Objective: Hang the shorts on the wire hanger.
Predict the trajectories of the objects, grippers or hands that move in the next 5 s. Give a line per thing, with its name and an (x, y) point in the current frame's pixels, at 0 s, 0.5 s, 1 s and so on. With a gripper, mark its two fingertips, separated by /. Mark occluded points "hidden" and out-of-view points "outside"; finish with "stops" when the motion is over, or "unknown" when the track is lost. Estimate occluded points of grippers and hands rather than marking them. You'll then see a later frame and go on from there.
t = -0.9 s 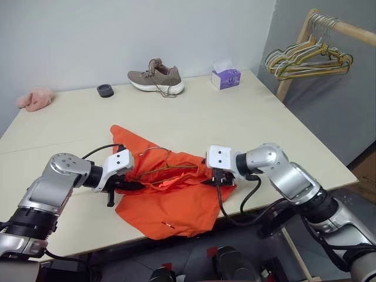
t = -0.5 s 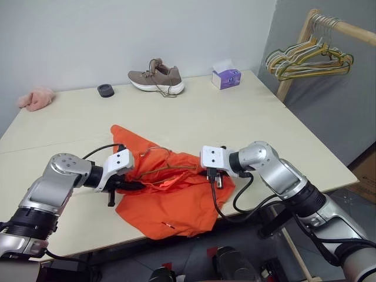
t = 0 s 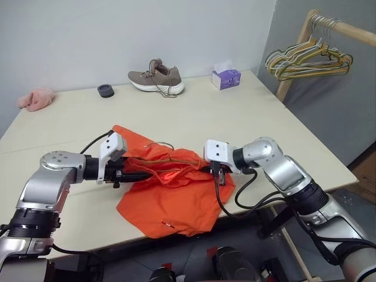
orange shorts: (172, 186) (176, 183) (178, 180) (178, 184) (180, 185) (182, 186) (184, 187) (210, 178) (269, 159) (327, 144) (341, 141)
green wire hanger: (170, 163) (186, 140) (188, 136) (185, 147) (188, 154) (190, 160) (199, 149) (238, 138) (318, 130) hidden hidden
left gripper: (150, 173)/(153, 175) (111, 139)/(120, 149) (100, 146)/(112, 152) (127, 142)/(134, 152) (136, 142)/(140, 148) (143, 145)/(145, 148) (107, 124)/(111, 127) (154, 137)/(163, 154) (205, 137)/(213, 162) (255, 124)/(266, 155) (272, 117)/(286, 151)
right gripper: (198, 170)/(200, 167) (209, 157)/(211, 155) (210, 155)/(212, 152) (211, 160)/(213, 157) (214, 164)/(216, 162) (216, 167)/(218, 165) (221, 169)/(223, 166) (252, 165)/(253, 162) (319, 166)/(321, 162) outside outside

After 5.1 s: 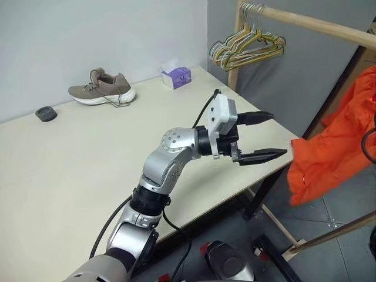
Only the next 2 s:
orange shorts: (342, 141) (340, 133) (340, 135) (341, 139) (340, 143)
left gripper: (274, 116)/(288, 151) (295, 109)/(308, 147) (298, 109)/(311, 147) (295, 111)/(307, 149) (140, 107)/(170, 108)

